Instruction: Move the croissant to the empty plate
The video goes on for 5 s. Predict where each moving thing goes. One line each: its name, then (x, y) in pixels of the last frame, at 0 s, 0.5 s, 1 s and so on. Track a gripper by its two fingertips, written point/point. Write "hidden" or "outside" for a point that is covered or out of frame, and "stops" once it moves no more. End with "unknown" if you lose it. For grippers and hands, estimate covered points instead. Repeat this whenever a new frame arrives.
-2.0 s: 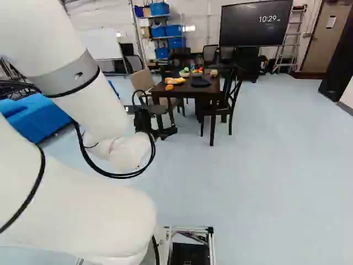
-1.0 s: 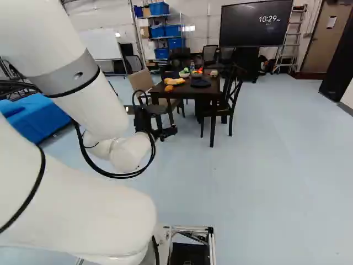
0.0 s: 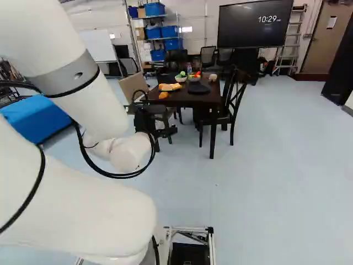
golden croissant: (163, 95) (160, 100) (156, 105) hidden hidden (141, 126) (139, 130) hidden hidden hidden (138, 131)
black gripper with orange fingertips: (133, 108)/(164, 109) (133, 108)/(164, 109) (133, 108)/(164, 109) (133, 108)/(164, 109) (133, 108)/(164, 109) (133, 108)/(164, 109) (133, 108)/(164, 109) (133, 105)/(164, 107) (130, 99)/(161, 101) (126, 95)/(158, 98) (123, 97)/(154, 100)

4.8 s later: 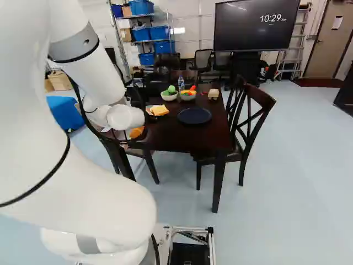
black gripper with orange fingertips: (124, 94)/(156, 97) (122, 102)/(153, 105) (119, 109)/(150, 114) (117, 116)/(147, 121) (119, 119)/(147, 119) (123, 122)/(149, 119) (124, 125)/(150, 122) (125, 126)/(149, 126) (125, 126)/(148, 127) stops

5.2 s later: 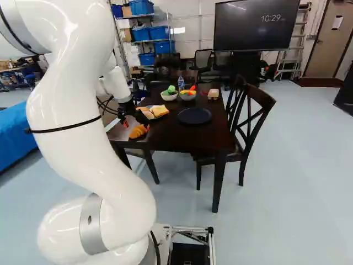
golden croissant: (138, 131) (138, 131) (138, 131) (136, 130) (137, 130) (139, 125) (147, 120) (156, 114) (165, 111) (174, 108) (181, 107)
black gripper with orange fingertips: (127, 127)/(148, 129) (129, 128)/(147, 130) (131, 128)/(145, 130) (133, 128)/(143, 130) (133, 127)/(143, 130) (136, 123)/(146, 125) (144, 117)/(154, 120) (152, 111)/(162, 114) (162, 107)/(171, 110) (171, 104)/(181, 107) (179, 104)/(188, 107)

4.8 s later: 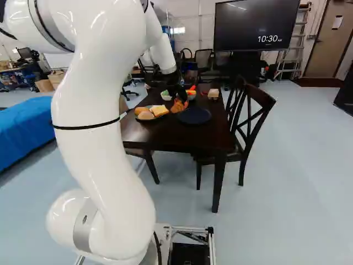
golden croissant: (179, 107) (185, 109) (190, 112) (193, 115) stops
black gripper with orange fingertips: (176, 103)/(186, 106) (182, 105)/(192, 109) (188, 108)/(197, 112) (189, 111)/(200, 114) (188, 108)/(201, 112) (186, 102)/(201, 108) (185, 97)/(202, 104) (185, 94)/(201, 101) (184, 94)/(201, 101) (182, 95)/(199, 103) (179, 98)/(196, 105)

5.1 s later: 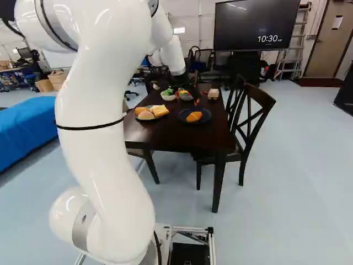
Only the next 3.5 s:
black gripper with orange fingertips: (178, 98)/(196, 105) (173, 101)/(192, 107) (163, 98)/(186, 102) (152, 92)/(179, 96) (144, 91)/(173, 95) (137, 99)/(168, 101) (134, 105)/(165, 107) (133, 108)/(164, 109)

